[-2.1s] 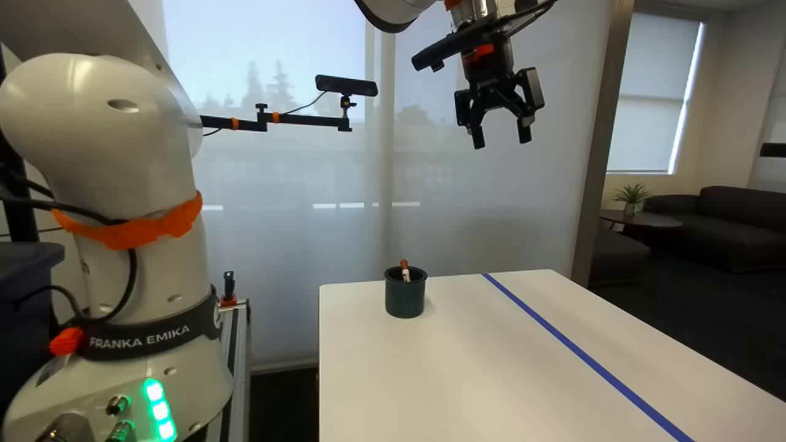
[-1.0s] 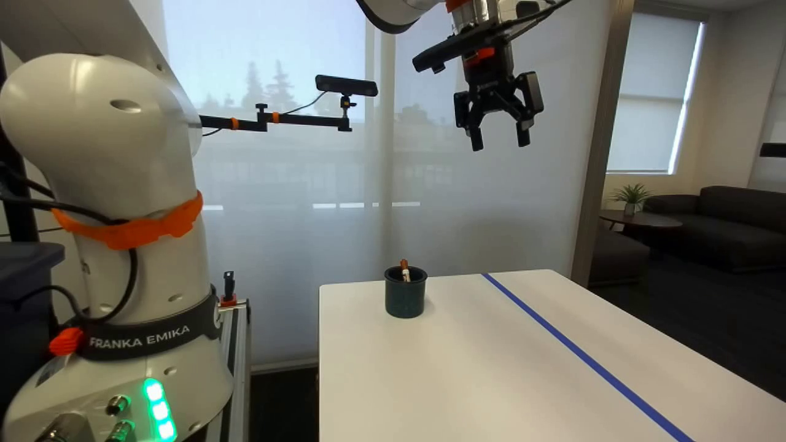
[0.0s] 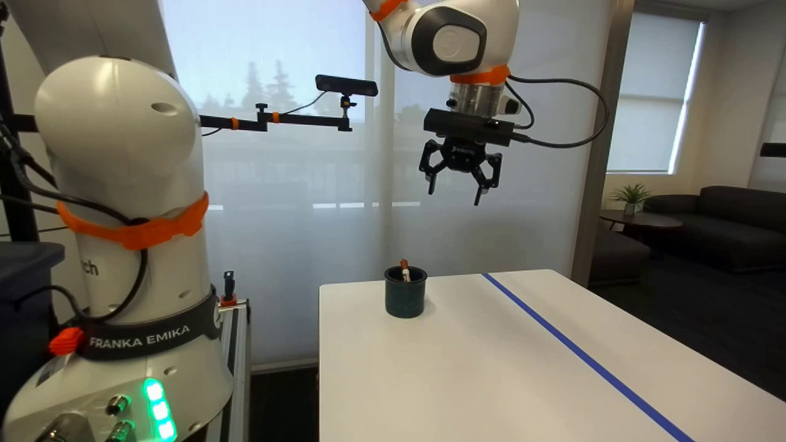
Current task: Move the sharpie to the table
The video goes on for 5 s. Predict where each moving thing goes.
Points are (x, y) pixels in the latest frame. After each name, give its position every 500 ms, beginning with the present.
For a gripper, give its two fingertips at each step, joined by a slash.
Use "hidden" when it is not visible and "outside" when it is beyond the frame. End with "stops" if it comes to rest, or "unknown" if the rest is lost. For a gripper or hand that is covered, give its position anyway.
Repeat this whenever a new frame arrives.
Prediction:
gripper: (475, 204)/(433, 195) (443, 223)/(404, 214) (427, 236)/(389, 232) (418, 243)/(382, 241) (416, 251)/(380, 252) (414, 267)/(379, 267) (416, 267)/(381, 267) (423, 263)/(389, 265) (423, 265)/(390, 268) (418, 267)/(399, 269) (420, 264)/(393, 268)

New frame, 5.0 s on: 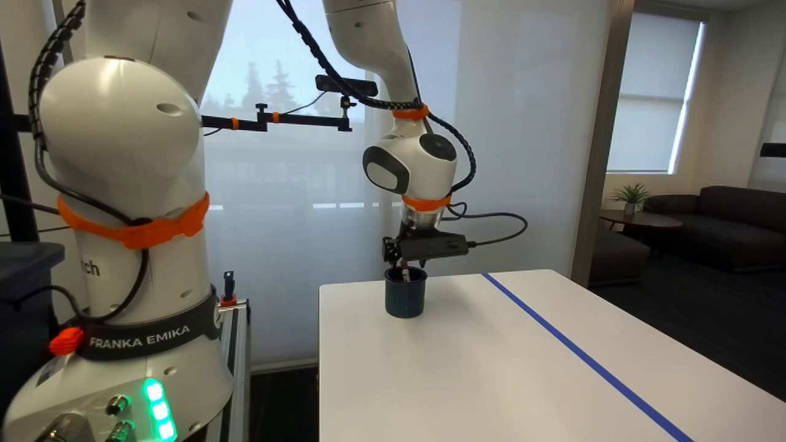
red-capped sharpie marker: (408, 284) (407, 284) (406, 284) (406, 283) (409, 270) (416, 258) (431, 246) (446, 234) (461, 225) (452, 250) (442, 294)
gripper: (420, 264)/(393, 268) (413, 265)/(399, 267) (411, 265)/(400, 267) (406, 266)/(399, 267) (409, 257)/(402, 258) (413, 238)/(407, 240) (425, 221)/(418, 222) (445, 217)/(438, 219) (460, 208)/(453, 209) (452, 235)/(444, 236) (443, 275)/(435, 276)

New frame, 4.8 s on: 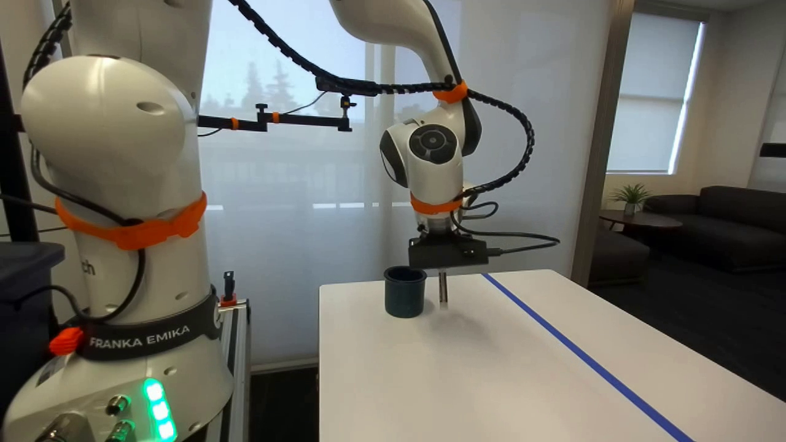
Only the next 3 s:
red-capped sharpie marker: (442, 284) (442, 310) (446, 322) (448, 331) (461, 335) (488, 337) (515, 340)
gripper: (445, 264)/(437, 264) (444, 287)/(436, 287) (449, 303)/(441, 303) (449, 317)/(440, 317) (457, 313)/(428, 314) (457, 302)/(418, 306) (455, 296)/(415, 302)

